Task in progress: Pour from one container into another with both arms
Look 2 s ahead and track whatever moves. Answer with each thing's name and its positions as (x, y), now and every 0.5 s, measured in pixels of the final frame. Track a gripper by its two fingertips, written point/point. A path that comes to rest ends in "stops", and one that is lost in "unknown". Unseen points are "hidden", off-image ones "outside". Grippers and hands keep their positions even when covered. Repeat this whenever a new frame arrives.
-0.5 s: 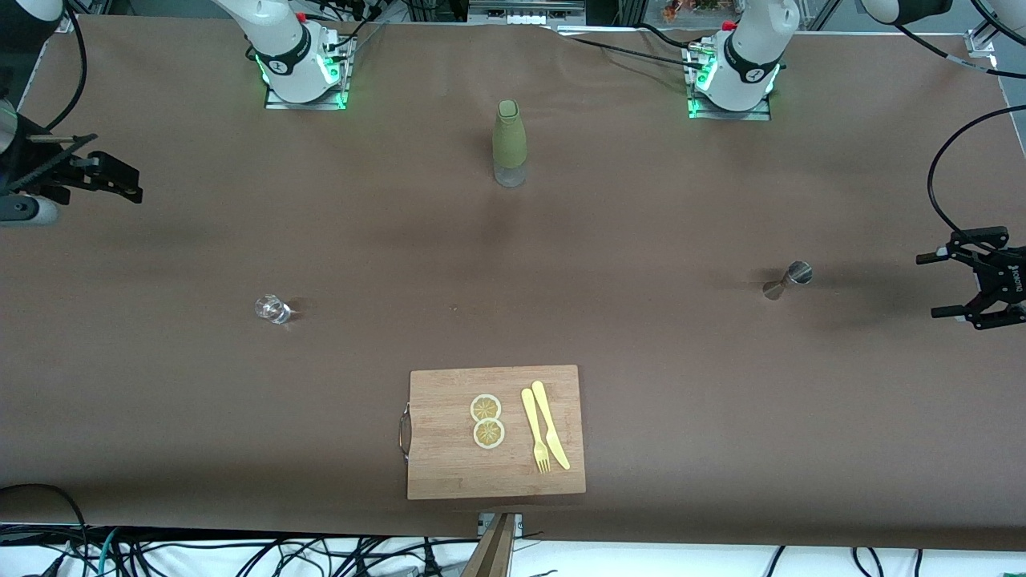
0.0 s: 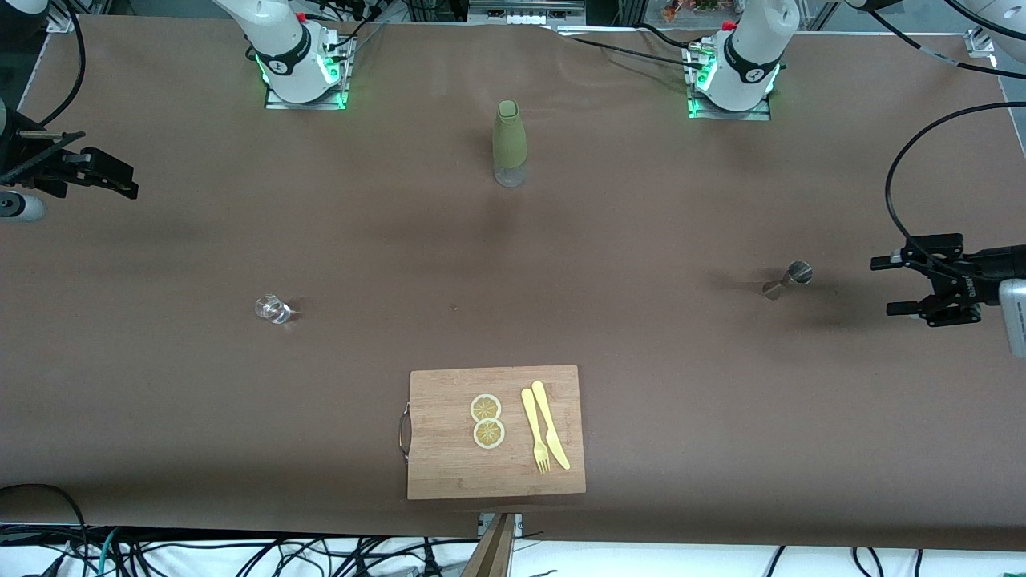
robot's left gripper: (871, 266)/(886, 307) (839, 274)/(863, 307) (817, 278)/(860, 300) (842, 262)/(901, 273) (836, 234)/(897, 236)

